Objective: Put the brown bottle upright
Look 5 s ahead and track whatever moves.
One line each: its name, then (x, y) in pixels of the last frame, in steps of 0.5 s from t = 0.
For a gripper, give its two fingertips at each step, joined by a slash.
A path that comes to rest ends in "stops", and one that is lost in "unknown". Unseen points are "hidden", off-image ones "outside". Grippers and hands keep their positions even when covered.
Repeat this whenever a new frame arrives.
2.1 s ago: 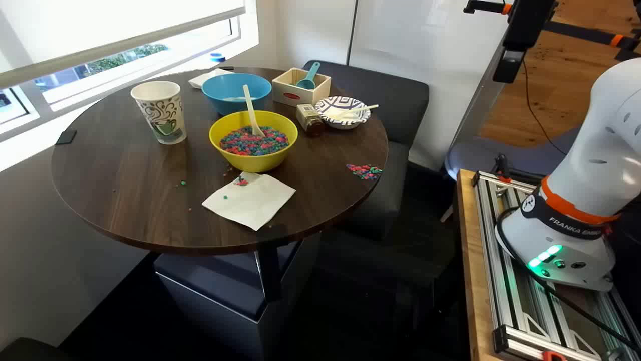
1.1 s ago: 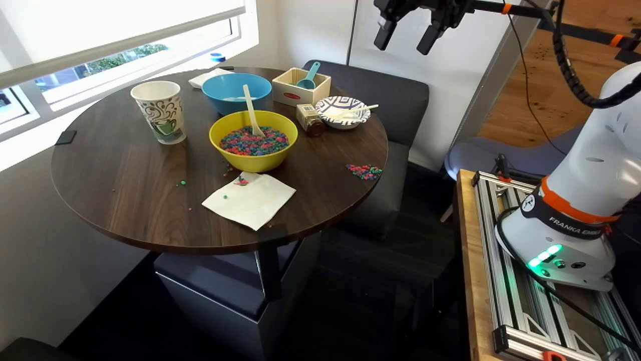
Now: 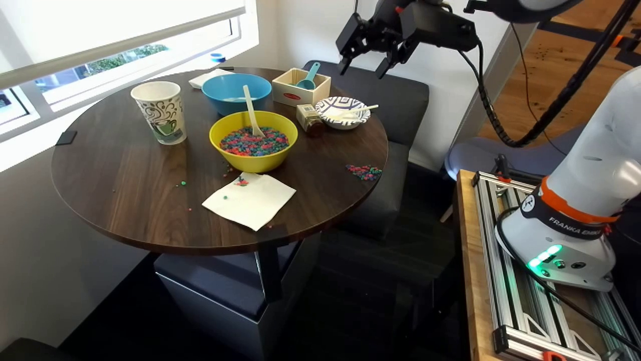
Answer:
gripper: (376, 75)/(341, 72) (377, 83)/(342, 84) (361, 101)/(328, 106) (344, 114)/(310, 119) (332, 128)/(299, 132) (324, 125)/(292, 128) (323, 125)/(292, 128) (324, 129)/(293, 133) (333, 127)/(302, 130) (338, 122)/(307, 124) (338, 127)/(306, 129)

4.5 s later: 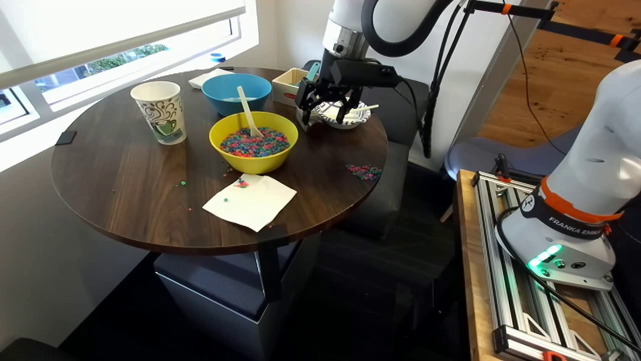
gripper: (338, 122)/(306, 124) (339, 126)/(307, 128) (335, 127)/(303, 129) (334, 128)/(303, 131) (332, 131)/(301, 134) (330, 127)/(300, 131) (327, 133)/(302, 138) (320, 135)/(304, 138) (319, 134)/(303, 138) (319, 121)/(302, 124) (323, 104)/(306, 106)

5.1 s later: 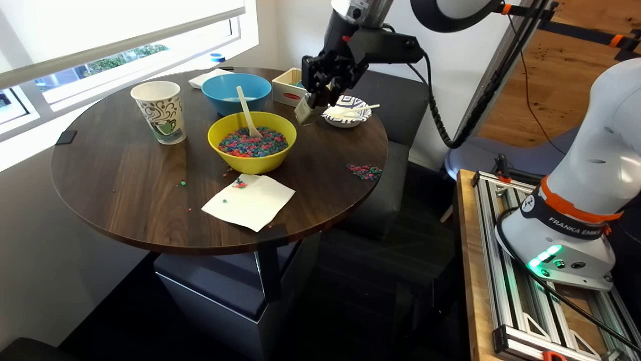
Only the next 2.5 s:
brown spice bottle: (312, 105) (320, 100) (327, 87) (335, 90) (337, 112) (329, 119)
gripper: (330, 104)/(313, 106) (342, 97)/(325, 99) (345, 76)/(326, 73) (352, 82)/(333, 80) (352, 106)/(332, 106) (341, 111)/(322, 112)

